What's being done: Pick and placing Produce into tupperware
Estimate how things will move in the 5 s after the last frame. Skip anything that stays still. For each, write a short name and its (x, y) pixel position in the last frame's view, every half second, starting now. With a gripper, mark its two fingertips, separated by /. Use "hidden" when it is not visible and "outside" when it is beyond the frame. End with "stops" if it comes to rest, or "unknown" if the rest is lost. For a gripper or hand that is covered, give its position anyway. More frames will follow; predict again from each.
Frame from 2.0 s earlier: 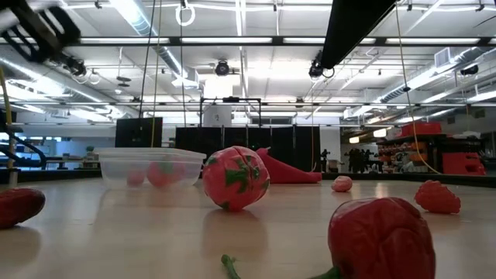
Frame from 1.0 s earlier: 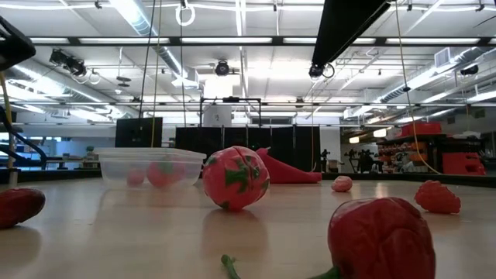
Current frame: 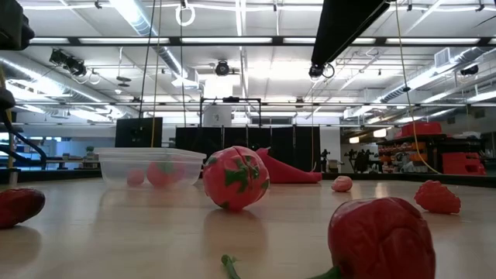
red cherry with stem: hidden hidden (81, 115) (118, 103) (151, 110) (173, 112) (164, 84) (149, 100) (134, 115) (133, 112) (148, 117)
robot's left gripper: outside outside (93, 119)/(93, 119) (153, 86)/(154, 86) (172, 117)/(172, 117) (215, 100)/(215, 100) (172, 54)/(172, 53) (152, 87)/(152, 87) (143, 104)/(143, 104) (146, 97)/(146, 96) (162, 110)/(162, 110)
robot's right gripper: (316, 64)/(326, 61) (316, 64)/(326, 61) (316, 64)/(326, 61) (316, 64)/(326, 60) (315, 64)/(325, 60) (317, 60)/(326, 58) (320, 57)/(329, 55) (316, 54)/(326, 54) (309, 57)/(321, 56) (309, 57)/(321, 56) (303, 62)/(316, 59)

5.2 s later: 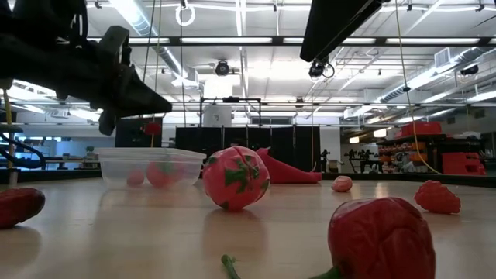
small pink berry: hidden hidden hidden hidden hidden hidden hidden hidden hidden (170, 97) (167, 114)
robot's left gripper: (171, 109)/(171, 109) (169, 131)/(171, 127) (175, 98)/(177, 90) (167, 41)/(167, 33) (159, 25)/(158, 16) stops
robot's right gripper: (304, 61)/(316, 59) (304, 61)/(316, 59) (276, 73)/(294, 70) (230, 159)/(246, 156) (239, 168)/(256, 167) (244, 178)/(260, 175) (254, 192)/(271, 187) (252, 190)/(261, 188) (204, 145)/(210, 146) (160, 86)/(166, 89) (160, 114)/(166, 117)

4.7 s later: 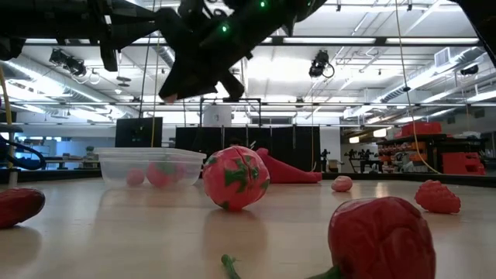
small pink berry: (170, 97) (164, 115) (161, 133) (145, 159) (127, 178) stops
small pink berry: (342, 184) (342, 184) (342, 184) (342, 184) (342, 184) (342, 184) (338, 183) (328, 181) (290, 154) (212, 92) (156, 125)
robot's right gripper: (160, 95)/(166, 99) (159, 112)/(164, 114) (153, 136)/(158, 137) (146, 137)/(154, 139) (204, 95)/(211, 102) (331, 124)/(335, 125) (342, 187)/(348, 183) (322, 183)/(329, 181) (282, 160)/(284, 160) (204, 74)/(207, 77) (150, 120)/(154, 121)

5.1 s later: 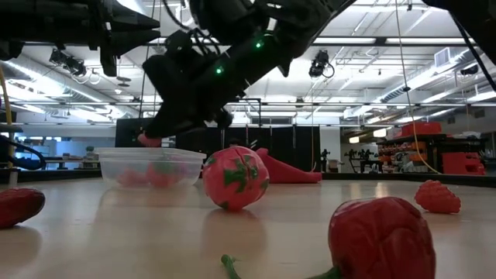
small pink berry: (150, 139) (128, 177) stops
dark red oblong fruit: (15, 208) (15, 208) (15, 208) (15, 208) (15, 208) (15, 208) (15, 208) (15, 208) (15, 208) (20, 206) (80, 166)
robot's left gripper: (160, 35)/(160, 26) (160, 35)/(160, 26) outside outside outside outside outside outside (29, 217)/outside (22, 214)/outside (63, 157)/(56, 151)
robot's right gripper: (147, 133)/(153, 134) (160, 117)/(170, 119) (266, 51)/(272, 57) outside/(300, 4) outside stops

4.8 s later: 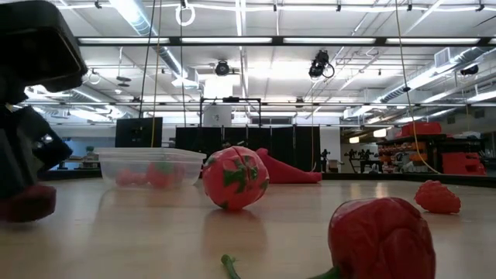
dark red oblong fruit: (26, 203) (161, 109) (145, 114) (127, 155) (121, 178) stops
bumpy red berry: (437, 198) (437, 198) (437, 198) (437, 198) (437, 198) (437, 198) (437, 198) (436, 197) (414, 189) (363, 171) (253, 98)
robot's left gripper: (25, 196)/(15, 191) (154, 100)/(154, 98) (134, 107)/(134, 106) (131, 143)/(132, 143) (158, 117)/(161, 115) (194, 64)/(196, 61) (194, 64)/(195, 62) (194, 65)/(195, 62) (194, 65)/(195, 62) (194, 64)/(195, 62) (198, 54)/(200, 52)
robot's right gripper: outside outside outside outside outside (411, 135)/(409, 139) (424, 159)/(418, 169) (448, 213)/(440, 212) (436, 213)/(430, 211) (375, 195)/(377, 194) (250, 108)/(257, 109)

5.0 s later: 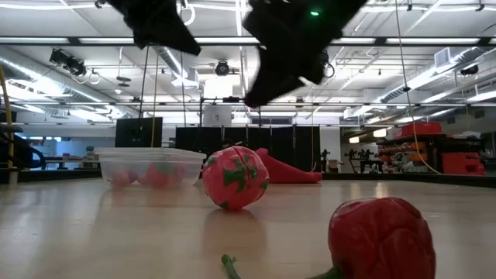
bumpy red berry: (253, 98) (202, 103) (157, 139) hidden (146, 177) stops
robot's left gripper: (198, 54)/(200, 52) outside outside outside (155, 4)/(156, 3) (161, 10)/(162, 9) (172, 22)/(173, 22) stops
robot's right gripper: (250, 108)/(257, 109) (196, 107)/(204, 110) (149, 140)/(158, 142) (144, 145)/(155, 144) (236, 96)/(242, 105) outside outside outside outside outside (472, 204)/(472, 204)

